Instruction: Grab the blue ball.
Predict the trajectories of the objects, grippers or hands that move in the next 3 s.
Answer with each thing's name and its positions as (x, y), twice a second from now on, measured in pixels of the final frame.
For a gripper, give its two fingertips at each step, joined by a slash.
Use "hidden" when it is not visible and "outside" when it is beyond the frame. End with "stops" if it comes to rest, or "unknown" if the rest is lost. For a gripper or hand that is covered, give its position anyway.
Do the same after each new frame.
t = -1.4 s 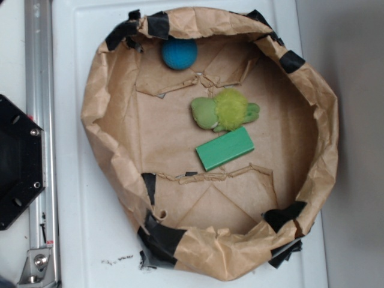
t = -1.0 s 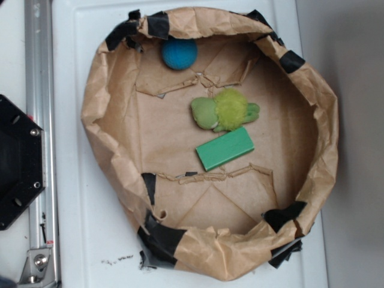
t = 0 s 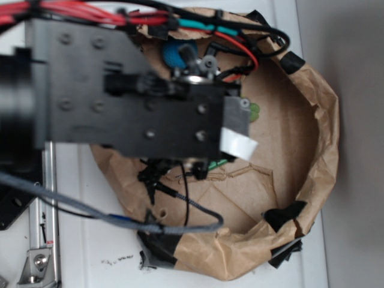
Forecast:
blue ball: (179, 52) hidden hidden hidden hidden hidden (188, 83)
robot's right gripper: (199, 83)/(172, 139) (218, 66)/(184, 118) (210, 60)/(172, 100) (209, 43)/(173, 80) (198, 32)/(172, 60) (197, 52)/(178, 75) (218, 96)/(201, 119)

